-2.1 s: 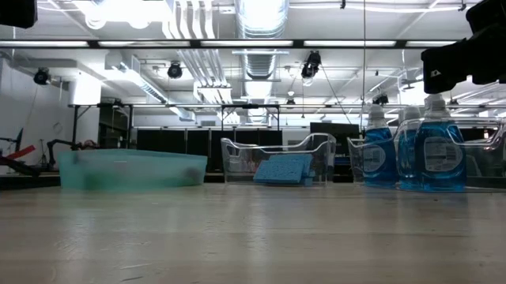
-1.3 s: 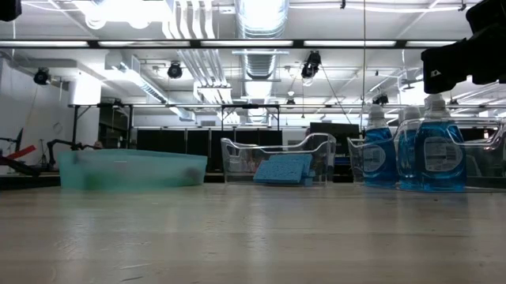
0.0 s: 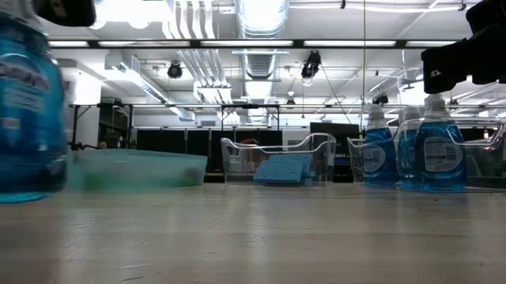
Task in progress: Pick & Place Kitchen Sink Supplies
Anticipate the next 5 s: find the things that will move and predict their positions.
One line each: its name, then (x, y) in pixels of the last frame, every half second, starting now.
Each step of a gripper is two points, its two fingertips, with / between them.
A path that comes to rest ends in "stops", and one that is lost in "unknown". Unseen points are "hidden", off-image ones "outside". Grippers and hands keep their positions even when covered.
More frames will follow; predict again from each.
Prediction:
blue dish soap bottle: (16, 99) (151, 59) (213, 68) (264, 70) (322, 45) (332, 41) (328, 38) (327, 35) (329, 37) (344, 39) (363, 41)
robot's left gripper: outside outside (208, 7)/outside (262, 7)/outside outside outside outside outside outside outside outside
robot's right gripper: (421, 58)/(421, 58) (421, 58)/(421, 58) (420, 38)/(420, 38) (421, 37)/(416, 43) (417, 14)/(399, 37) outside/(358, 13) outside/(320, 5) outside outside outside/(301, 9) (322, 9)/(314, 23)

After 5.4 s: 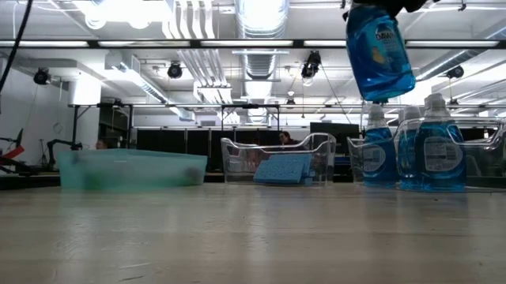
blue dish soap bottle: (378, 43) (386, 59) (395, 77) (403, 94) (404, 100) (405, 119) (408, 137) (410, 143) stops
robot's left gripper: outside outside outside outside (142, 17)/outside (136, 38)/(118, 22) (129, 59)/(111, 47) (129, 62)/(111, 49) (129, 67)/(110, 54) (130, 68)/(112, 56) (131, 59)/(114, 45)
robot's right gripper: (349, 3)/(342, 16) (361, 22)/(360, 30) (372, 47)/(374, 53) (379, 67)/(382, 72) (381, 73)/(384, 77) (383, 91)/(387, 94) (386, 108)/(390, 110) (388, 119)/(393, 121) (383, 102)/(388, 105) (375, 61)/(378, 67) (386, 25)/(385, 27)

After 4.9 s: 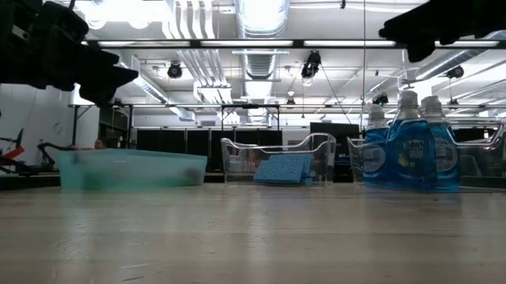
robot's left gripper: (131, 64)/(114, 50) (131, 59)/(115, 45) (134, 62)/(120, 50) (135, 70)/(123, 60) stops
robot's right gripper: (381, 28)/(377, 35) (415, 9)/(415, 9) (425, 31)/(425, 31) (426, 47)/(426, 47) (427, 59)/(427, 59) stops

